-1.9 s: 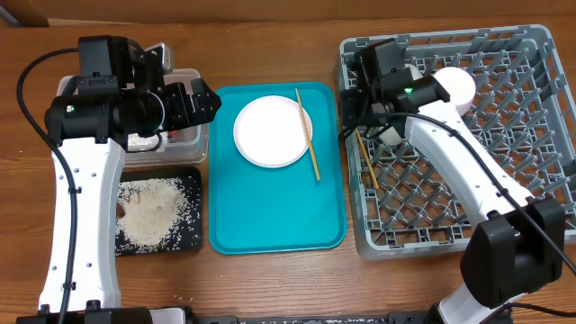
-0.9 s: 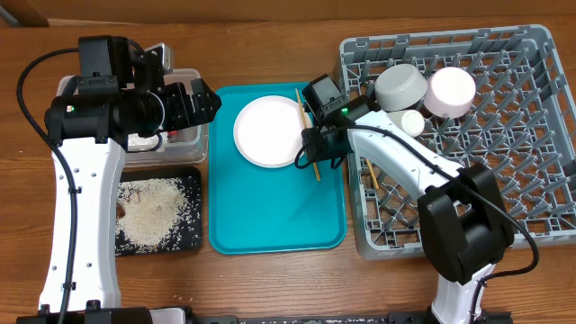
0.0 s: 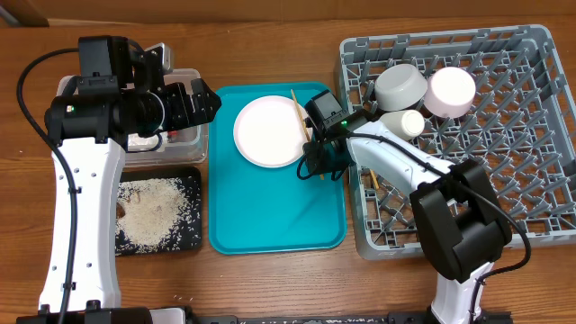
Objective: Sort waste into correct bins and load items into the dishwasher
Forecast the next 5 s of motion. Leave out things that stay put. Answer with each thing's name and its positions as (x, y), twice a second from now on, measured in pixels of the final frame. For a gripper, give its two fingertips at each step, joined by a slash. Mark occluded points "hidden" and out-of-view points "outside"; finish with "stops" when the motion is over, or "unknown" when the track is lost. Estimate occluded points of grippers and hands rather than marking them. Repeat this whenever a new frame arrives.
wooden chopstick: (307, 134) (307, 97) (363, 93) (368, 122) (364, 143) stops
pale pink plate: (273, 131) (273, 131) (273, 131) (273, 131) (273, 131) (273, 131) (278, 129) (280, 126) (375, 108) (374, 122) (365, 127)
robot's left gripper: (178, 114)/(219, 102) (178, 114)/(219, 102) (178, 111)/(219, 99) (178, 111)/(219, 99) (157, 110)/(196, 92) (144, 123)/(181, 99) stops
robot's right gripper: (315, 165)/(319, 165) (322, 135)/(323, 135) (377, 130)/(379, 130) (369, 134)/(383, 133) (279, 121)/(298, 116) (240, 149)/(257, 141) (253, 156)/(256, 154) (254, 139)/(254, 139) (360, 101)/(360, 101) (365, 103)/(365, 103) (360, 112)/(361, 113)

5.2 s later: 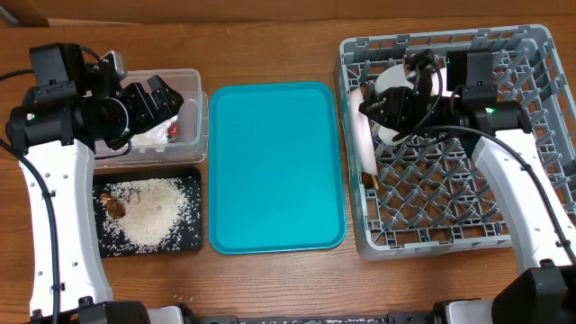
robot's left gripper: (145, 123)/(181, 100) (145, 123)/(181, 99) (145, 123)/(181, 99) (145, 123)/(181, 100) (144, 123)/(181, 99) (144, 123)/(181, 99) (144, 123)/(181, 99) (144, 123)/(181, 99) (142, 124)/(179, 100) (139, 113)/(186, 96) (125, 190)/(179, 185)
robot's right gripper: (360, 107)/(370, 111) (390, 49)/(413, 68) (391, 46)/(413, 69) (392, 53)/(432, 40) (423, 195)/(487, 160) (395, 193)/(447, 168) (388, 193)/(435, 174) stops

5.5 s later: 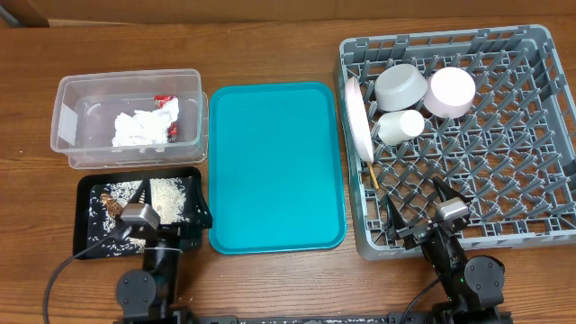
robot's left gripper: (150, 181)/(195, 178) (151, 193)/(197, 188) stops

